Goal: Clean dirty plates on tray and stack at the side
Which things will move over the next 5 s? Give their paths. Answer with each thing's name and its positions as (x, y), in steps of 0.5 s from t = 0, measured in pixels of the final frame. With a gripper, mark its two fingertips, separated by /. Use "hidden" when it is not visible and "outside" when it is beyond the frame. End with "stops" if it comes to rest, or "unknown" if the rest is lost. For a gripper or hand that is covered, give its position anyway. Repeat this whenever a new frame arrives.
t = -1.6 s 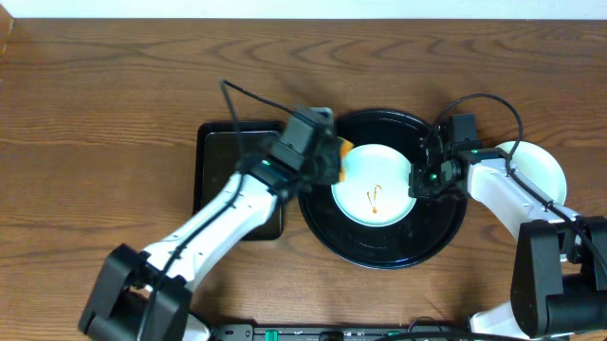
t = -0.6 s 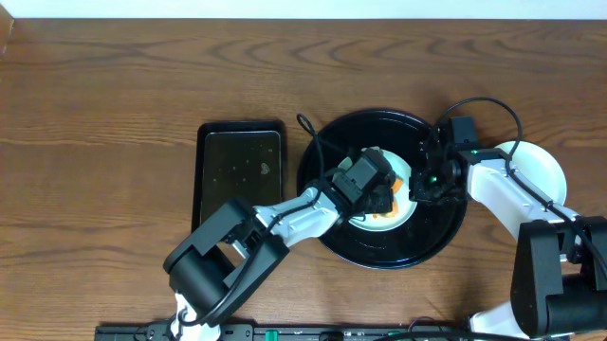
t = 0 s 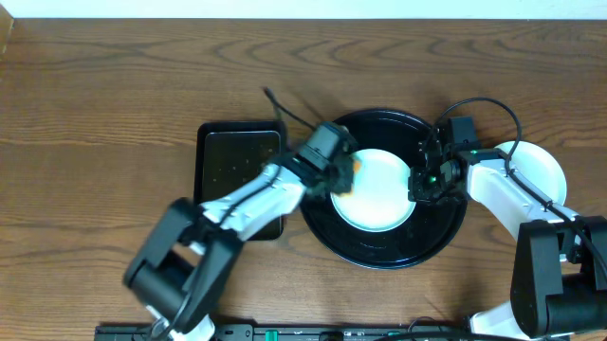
pale green plate: (373, 190) (367, 189) (357, 182) (361, 156) (379, 146) (387, 147) (396, 148) (440, 153) (506, 161) (516, 168) (522, 180)
orange and green sponge: (346, 176) (289, 170) (252, 164) (252, 165) (251, 168) (251, 168) (251, 168) (246, 170) (237, 174) stops
robot's left gripper: (340, 172)/(341, 172) (277, 177)/(278, 177) (247, 160)/(249, 159) (247, 160)/(249, 160) (247, 163)/(249, 163) (247, 163)/(249, 163) (247, 163)/(249, 163) (243, 171)/(244, 171) (231, 172)/(232, 172) stops
robot's right gripper: (414, 193)/(414, 193) (406, 183)/(413, 184) (393, 173)/(393, 173) (388, 149)/(388, 149) (437, 126)/(437, 126) (424, 129)/(424, 129) (427, 129)/(427, 129) (501, 148)/(501, 148) (564, 180)/(564, 180) (542, 180)/(562, 197) (510, 170)/(520, 176)

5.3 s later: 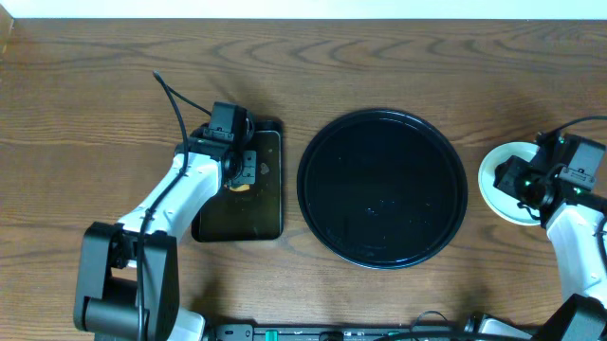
orange and green sponge: (237, 174) (235, 182) (263, 189) (253, 186) stops
black rectangular tray: (239, 181) (228, 182) (250, 189) stops
robot's left gripper: (236, 170)/(237, 170) (241, 181)/(243, 181) (260, 188)/(262, 188) (245, 184)/(248, 184) (234, 175)/(265, 173) (210, 193)/(246, 190) (185, 216)/(225, 211) (172, 223)/(214, 220) stops
robot's right gripper: (498, 169)/(513, 177) (488, 168)/(504, 175) (488, 169)/(503, 176) (488, 169)/(503, 176) (459, 166)/(484, 172) (418, 181)/(460, 179) (430, 193)/(481, 188) (442, 200)/(496, 195) (443, 198)/(498, 193) (472, 175)/(534, 173) (457, 186)/(514, 185)

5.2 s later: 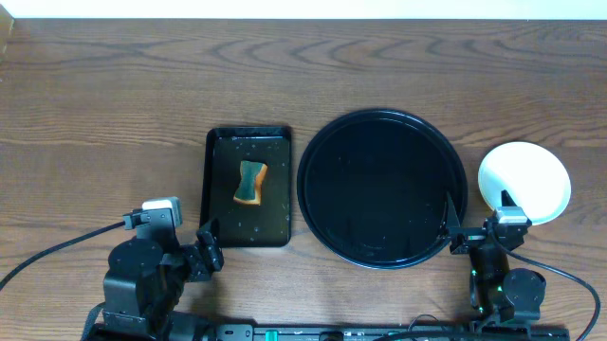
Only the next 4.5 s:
robot's left gripper: (172, 224)/(214, 221) (172, 224)/(214, 221) (172, 224)/(215, 221) (162, 229)/(202, 221) (153, 194)/(191, 186) (160, 199)/(198, 191) stops

